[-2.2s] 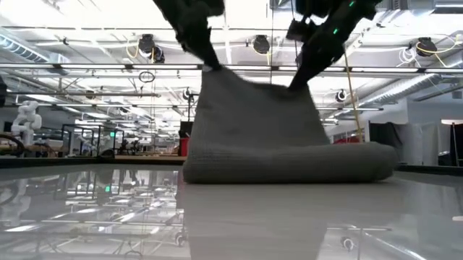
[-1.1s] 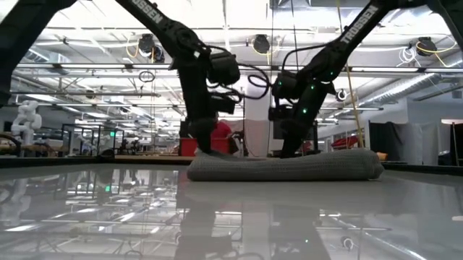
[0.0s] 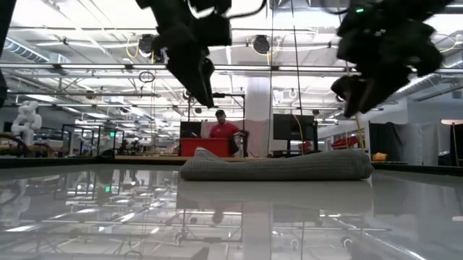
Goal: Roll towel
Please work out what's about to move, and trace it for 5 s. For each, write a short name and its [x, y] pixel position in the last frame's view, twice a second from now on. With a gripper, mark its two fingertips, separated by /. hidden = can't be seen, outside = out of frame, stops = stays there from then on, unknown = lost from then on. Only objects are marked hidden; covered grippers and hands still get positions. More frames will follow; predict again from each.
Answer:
gray waffle towel: [277, 167] [277, 167] [281, 169] [285, 171] [285, 172] [285, 171] [288, 171] [305, 166] [331, 153] [335, 158] [339, 163]
robot's left gripper: [211, 105]/[204, 102] [207, 118]/[194, 126] [213, 164]/[199, 181] [211, 172]/[197, 189] [209, 179]/[189, 193] [206, 149]/[185, 160] [214, 178]/[199, 198] [206, 183]/[205, 183] [215, 137]/[215, 137] [224, 137]/[224, 137] [233, 134]/[233, 133]
robot's right gripper: [358, 111]/[345, 116] [359, 125]/[340, 123] [354, 167]/[334, 157] [355, 186]/[349, 184] [347, 181]/[347, 181] [346, 180]/[346, 180] [345, 177]/[345, 177] [374, 168]/[374, 168] [426, 149]/[426, 150] outside/[449, 155] outside

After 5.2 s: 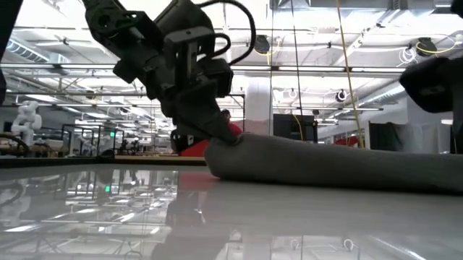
gray waffle towel: [340, 165] [337, 170] [338, 169] [340, 167] [347, 167] [352, 171] [354, 173] [354, 172] [351, 157] [336, 160] [318, 181]
robot's left gripper: [232, 140]/[233, 140] [223, 169]/[223, 169] [222, 169]/[222, 169] [218, 168]/[219, 167] [224, 161]/[224, 159] [241, 143]/[239, 137] [271, 104]/[257, 89] [318, 153]/[311, 147] [250, 196]/[244, 189] [272, 187]/[266, 166] [292, 128]/[282, 106]
robot's right gripper: outside/[461, 139] [459, 190]/[418, 172] [413, 190]/[390, 170] [426, 193]/[426, 193] [454, 194]/[454, 194] outside outside outside outside outside outside

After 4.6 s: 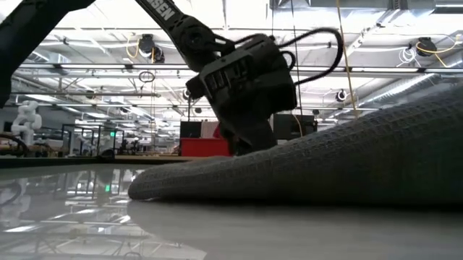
gray waffle towel: [333, 162] [315, 186] [306, 181] [296, 177] [284, 173] [275, 170] [275, 170] [274, 170] [267, 171] [275, 166] [291, 156]
robot's left gripper: [281, 176]/[274, 153] [295, 137]/[285, 121] [267, 181]/[260, 172] [214, 171]/[211, 165] [184, 163]/[179, 156] [200, 103]/[195, 93] [201, 94]/[185, 88] [175, 147]/[155, 146] [173, 159]/[144, 160] [183, 184]/[172, 188] [158, 170]/[158, 169]
robot's right gripper: outside outside [410, 192]/[419, 194] [322, 185]/[331, 184] [293, 177]/[300, 176] [287, 101]/[291, 108] [364, 98]/[349, 102] [366, 164]/[350, 157] [353, 185]/[342, 176] [353, 185]/[348, 182] [392, 170]/[392, 171]

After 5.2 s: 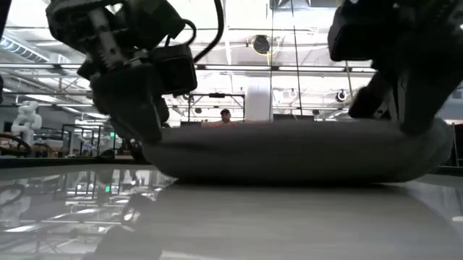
gray waffle towel: [298, 152] [296, 156] [287, 163] [294, 160] [299, 156] [308, 149] [309, 155] [304, 160] [299, 160] [295, 160] [287, 161]
robot's left gripper: [152, 140]/[152, 140] [165, 135]/[165, 135] [162, 147]/[162, 147] [181, 126]/[181, 126] [204, 111]/[204, 110] [194, 105]/[194, 105] [141, 118]/[141, 116] [168, 75]/[161, 33] [187, 34]/outside [219, 133]/[210, 114] [173, 184]/[157, 185]
robot's right gripper: [410, 137]/[410, 138] [389, 150]/[389, 150] [377, 165]/[376, 171] [353, 102]/[336, 123] [364, 131]/[336, 140] [376, 187]/[364, 188] [381, 155]/[380, 155] [391, 185]/[391, 185] [362, 170]/[362, 170] [362, 168]/[362, 168] [346, 168]/[346, 168]

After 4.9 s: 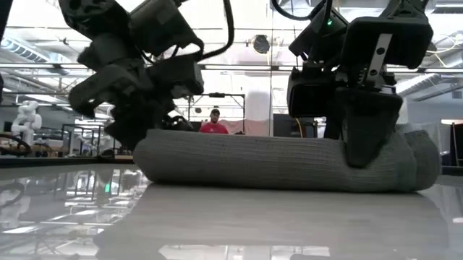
gray waffle towel: [288, 161] [281, 159] [282, 161] [282, 163] [283, 164] [288, 163] [289, 163] [284, 168] [287, 168] [297, 159] [291, 154]
robot's left gripper: [176, 184]/[162, 184] [191, 109]/[182, 104] [196, 105]/[169, 98] [197, 133]/[170, 131] [201, 177]/[182, 180] [193, 191]/[191, 191] [196, 185]/[195, 185] [195, 184]/[194, 184] [200, 176]/[199, 176] [198, 147]/[197, 145] [181, 153]/[182, 151]
robot's right gripper: [350, 168]/[350, 168] [342, 166]/[342, 166] [330, 162]/[330, 162] [326, 162]/[326, 162] [323, 162]/[323, 162] [331, 126]/[326, 151] [357, 58]/[330, 86] [342, 148]/[326, 148] [367, 202]/[347, 195] [401, 188]/[399, 189] [381, 150]/[381, 151]

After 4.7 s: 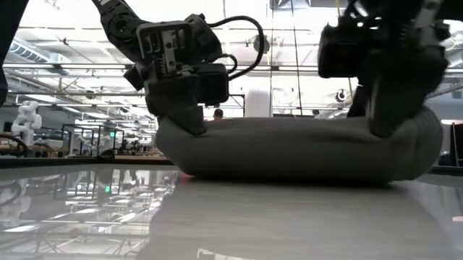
gray waffle towel: [298, 149] [287, 158] [272, 166] [267, 161] [266, 161] [263, 165] [257, 167] [242, 161] [243, 161] stops
robot's left gripper: [191, 140]/[191, 138] [182, 163]/[183, 161] [177, 172]/[178, 171] [173, 175]/[173, 173] [175, 174]/[175, 173] [175, 173]/[176, 172] [175, 171]/[175, 169] [145, 163]/[143, 156] [147, 165]/[138, 142] [175, 81]/[152, 58] [198, 123]/[172, 108]
robot's right gripper: [398, 147]/[397, 148] [384, 168]/[384, 169] [383, 174]/[384, 181] [384, 120]/[376, 144] [380, 85]/[352, 102] [353, 141]/[329, 140] [356, 178]/[355, 178] [339, 150]/[339, 150] [356, 179]/[356, 180] [357, 186]/[357, 188] [348, 185]/[349, 187]

